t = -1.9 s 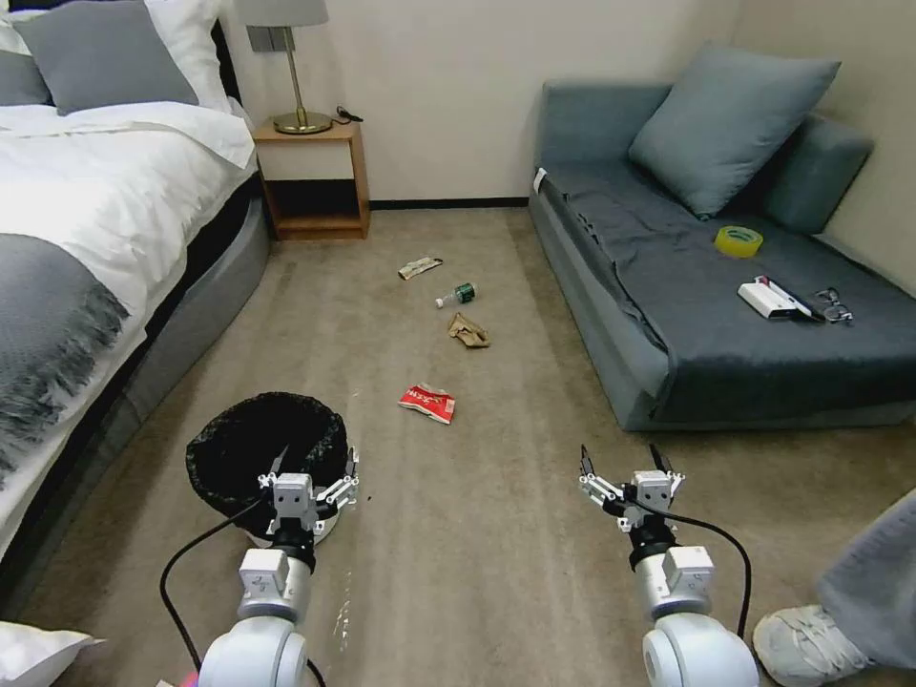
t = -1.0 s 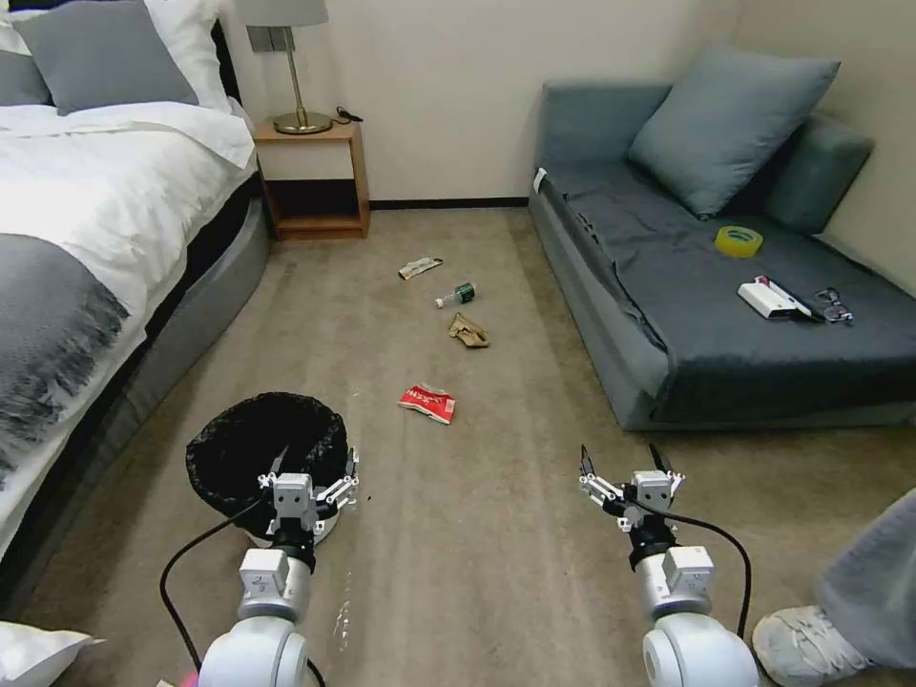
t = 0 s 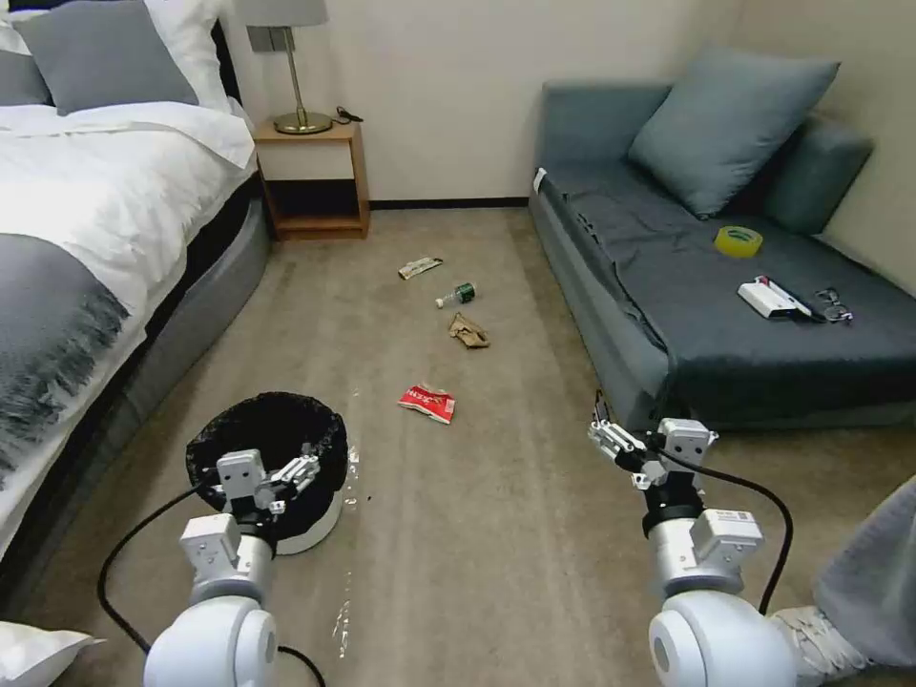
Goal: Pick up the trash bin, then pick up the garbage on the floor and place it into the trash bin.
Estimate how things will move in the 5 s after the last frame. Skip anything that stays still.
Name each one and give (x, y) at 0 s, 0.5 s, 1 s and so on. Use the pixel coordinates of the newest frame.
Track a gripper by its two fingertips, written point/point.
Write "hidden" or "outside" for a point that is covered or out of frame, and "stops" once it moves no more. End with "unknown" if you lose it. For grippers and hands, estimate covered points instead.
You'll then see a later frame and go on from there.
trash bin with black liner: (268, 471) (268, 471) (268, 471) (268, 471) (268, 472) (275, 473) (260, 474) (227, 474) (222, 472) stops
red snack wrapper: (428, 404) (428, 404) (428, 404) (428, 404) (428, 404) (428, 404) (428, 404) (428, 404) (427, 422) (426, 445) (424, 490)
crumpled brown paper: (468, 332) (468, 332) (468, 332) (468, 332) (468, 332) (468, 332) (468, 332) (468, 332) (469, 345) (469, 361) (470, 390)
plastic bottle with green label: (457, 296) (457, 296) (457, 296) (457, 296) (457, 296) (457, 296) (457, 296) (457, 296) (457, 306) (458, 319) (459, 342)
robot's left gripper: (237, 452)/(308, 440) (132, 477)/(204, 446) (156, 487)/(216, 453) (181, 501)/(236, 467) (208, 504)/(236, 482) (221, 497)/(223, 496) (182, 467)/(184, 466) (134, 482)/(136, 481) stops
robot's right gripper: (679, 402)/(601, 396) (678, 404)/(601, 398) (671, 400)/(595, 395) (674, 397)/(598, 392) (674, 395)/(598, 390) (673, 395)/(597, 390) (676, 380)/(601, 372) (681, 372)/(607, 365) (682, 369)/(607, 364) (679, 369)/(604, 366) (674, 370)/(598, 368)

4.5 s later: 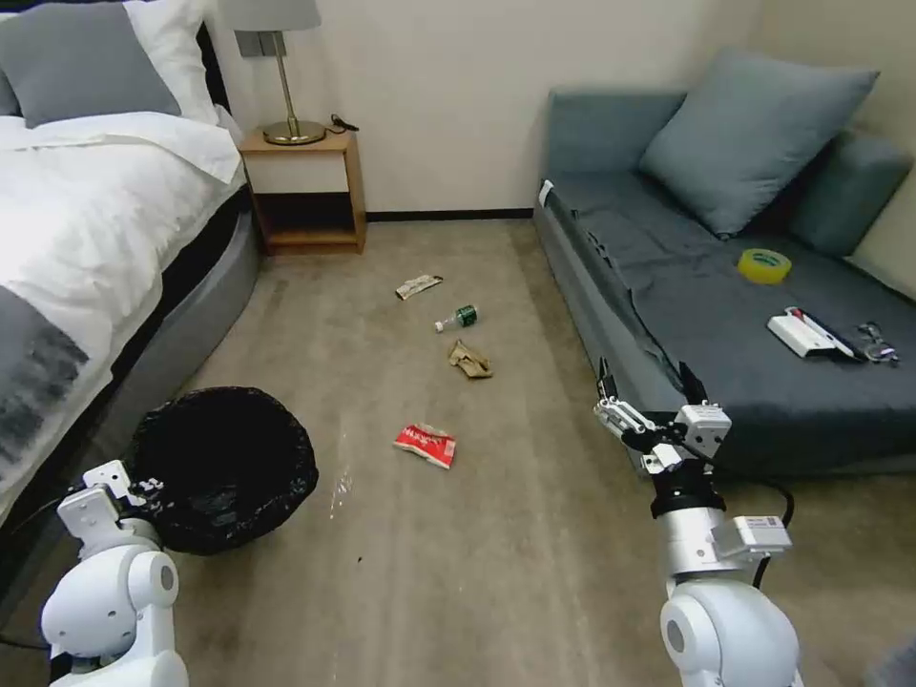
red snack wrapper: (426, 445) (424, 490) (421, 534) (419, 570) stops
crumpled brown paper: (469, 361) (470, 390) (471, 419) (472, 442) stops
plastic bottle with green label: (458, 319) (459, 342) (459, 364) (459, 382) stops
robot's left gripper: (141, 480)/(142, 480) (134, 482)/(135, 481) (128, 485)/(130, 484) (122, 489)/(124, 488) (143, 483)/(145, 482) (124, 482)/(126, 481) (122, 471)/(124, 470) stops
robot's right gripper: (679, 369)/(604, 366) (674, 370)/(598, 368) (663, 370)/(589, 370) (627, 371)/(556, 374) (512, 421)/(461, 444) (461, 508)/(422, 545) (446, 548)/(415, 595) (447, 536)/(419, 579) (434, 538)/(407, 582) (444, 530)/(419, 570) (438, 550)/(426, 569)

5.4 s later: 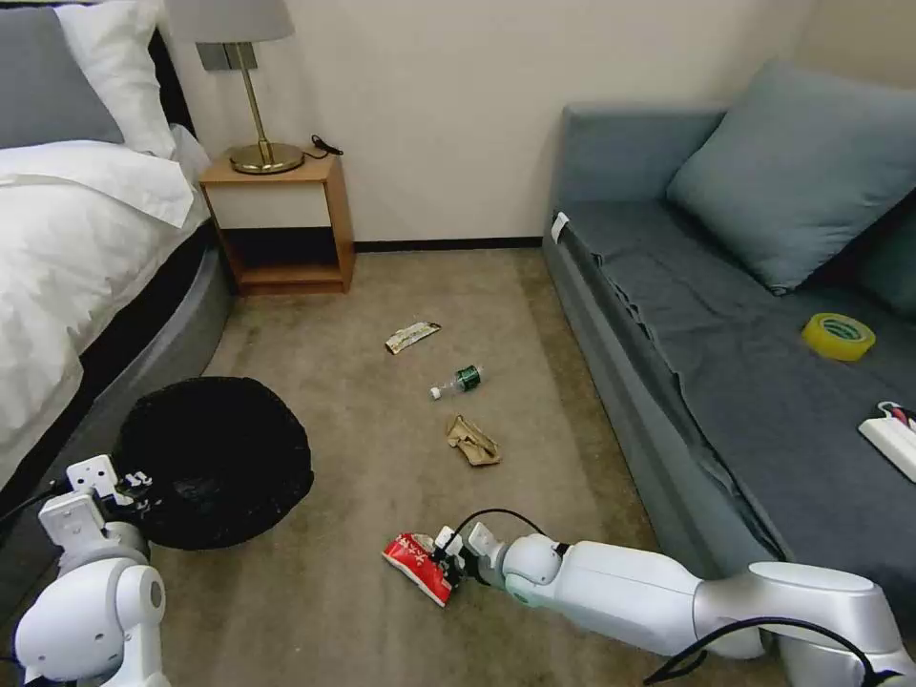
trash bin with black liner: (213, 462) (237, 484) (256, 494) (264, 490) (263, 488) (255, 487) (251, 485) (250, 484) stops
red snack wrapper: (421, 567) (414, 477) (333, 444) (245, 482) (255, 496) (253, 505) (250, 507) stops
crumpled brown paper: (472, 442) hidden hidden (472, 442) (472, 442) (472, 442) (472, 442) (473, 464) (475, 497) (476, 527) (477, 537)
plastic bottle with green label: (459, 382) (459, 382) (459, 382) (459, 382) (459, 382) (459, 382) (459, 382) (459, 399) (459, 424) (460, 447) (461, 454)
robot's left gripper: (126, 469)/(128, 468) (146, 480)/(147, 479) (179, 496)/(181, 495) (183, 491)/(185, 491) (185, 489)/(187, 488) (176, 489)/(178, 488) (168, 488)/(170, 488) stops
robot's right gripper: (434, 557)/(434, 558) (446, 510)/(446, 510) (368, 409)/(368, 409) (271, 477)/(271, 478) (292, 441)/(263, 463) (528, 311)/(464, 336) (616, 394)/(540, 399) (593, 410)/(519, 415) (582, 407)/(511, 416) (569, 405)/(501, 417) (508, 441)/(462, 469)

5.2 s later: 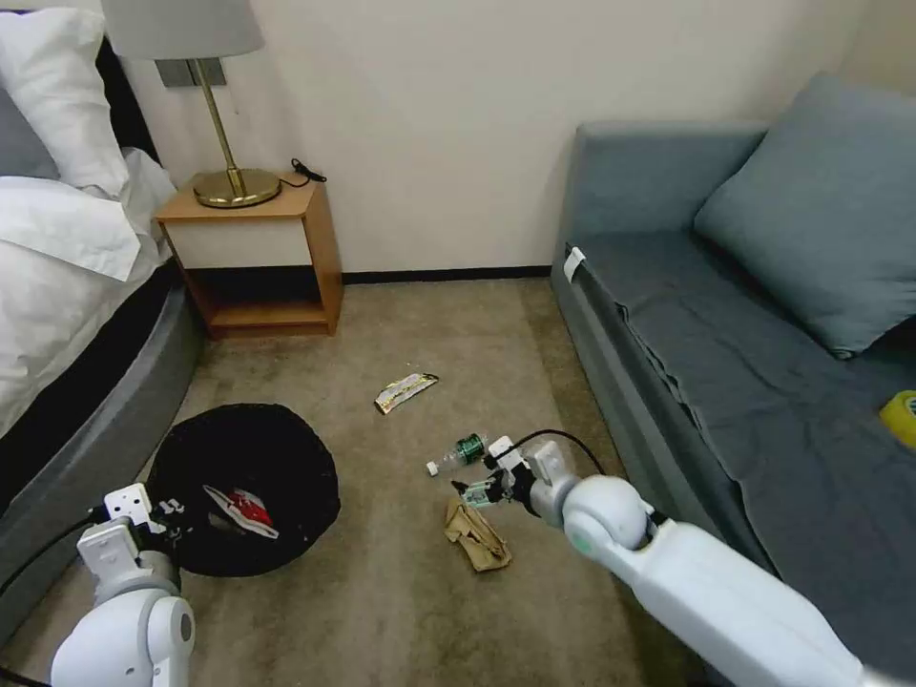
red snack wrapper: (242, 511) (230, 521) (227, 521) (224, 521) (224, 521) (229, 522) (246, 522) (250, 516) (250, 515) (247, 512) (242, 512)
crumpled brown paper: (477, 537) (477, 537) (479, 534) (481, 531) (481, 522) (455, 479) (328, 423) (262, 483) (259, 490) (248, 531) (242, 532)
robot's left gripper: (161, 495)/(163, 494) (149, 504)/(151, 503) (139, 509)/(141, 508) (139, 506)/(141, 505) (141, 506)/(143, 505) (145, 505)/(147, 504) (169, 504)/(171, 504) (174, 499)/(176, 499) (175, 496)/(176, 496) (173, 497)/(174, 497) (162, 501)/(163, 500)
robot's right gripper: (498, 452)/(457, 482) (489, 492)/(458, 527) (483, 507)/(454, 542) (488, 507)/(465, 534) (479, 515)/(472, 524) (465, 454)/(465, 454) (301, 426)/(301, 426) (262, 481)/(257, 484) (282, 462)/(244, 487) (307, 385)/(245, 422) (539, 293)/(471, 314)

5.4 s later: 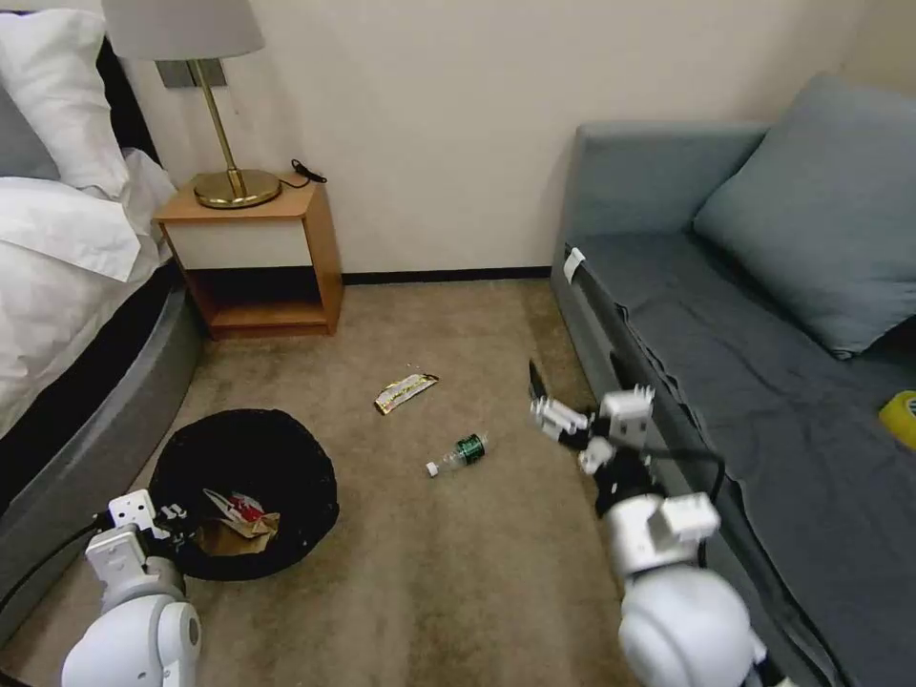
red snack wrapper: (238, 511) (233, 507) (233, 507) (231, 507) (229, 502) (226, 500) stops
crumpled brown paper: (238, 532) (233, 528) (233, 529) (231, 530) (229, 526) stops
plastic bottle with green label: (461, 454) (461, 455) (462, 483) (463, 511) (464, 517) (464, 517) (464, 517) (464, 517) (464, 518) (464, 523) (460, 528)
robot's left gripper: (161, 500)/(163, 499) (155, 497)/(157, 496) (154, 498)/(156, 497) (152, 500)/(154, 499) (150, 497)/(152, 496) (147, 492)/(149, 491) stops
robot's right gripper: (611, 364)/(534, 373) (582, 394)/(508, 404) (580, 392)/(507, 403) (564, 395)/(493, 408) (508, 377)/(459, 415) (466, 427)/(464, 479) (452, 482)/(471, 528) (458, 488)/(475, 532) (458, 486)/(473, 531) (468, 500)/(483, 544) (468, 516)/(473, 534)

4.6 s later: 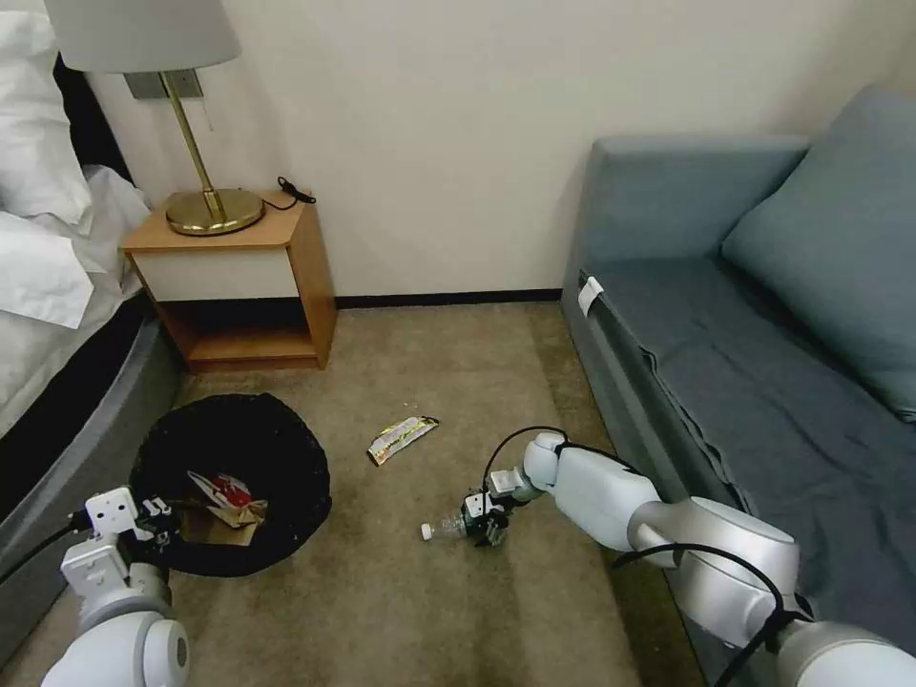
trash bin with black liner: (230, 484) (230, 482) (239, 495) (252, 500) (257, 493) (256, 489) (254, 491) (246, 492) (235, 492) stops
red snack wrapper: (225, 494) (225, 492) (232, 505) (244, 510) (249, 505) (248, 502) (245, 502) (236, 505) (225, 505) stops
crumpled brown paper: (225, 522) (225, 521) (232, 534) (244, 537) (248, 532) (246, 528) (244, 529) (236, 533) (227, 533) stops
plastic bottle with green label: (464, 525) (459, 528) (421, 452) (352, 413) (251, 449) (254, 473) (259, 506) (257, 511) (248, 511) stops
robot's left gripper: (143, 489)/(145, 488) (144, 488)/(146, 487) (154, 499)/(156, 498) (174, 501)/(176, 500) (174, 495)/(176, 494) (173, 491)/(174, 490) (168, 495)/(170, 494) (158, 502)/(160, 501) (143, 498)/(145, 497) stops
robot's right gripper: (468, 503)/(482, 544) (468, 519)/(472, 532) (429, 449)/(428, 459) (345, 416)/(342, 427) (271, 467)/(265, 479) (283, 452)/(261, 494) (314, 360)/(273, 416) (562, 275)/(497, 313) (614, 375)/(538, 385) (600, 377)/(526, 389) (587, 383)/(516, 396)

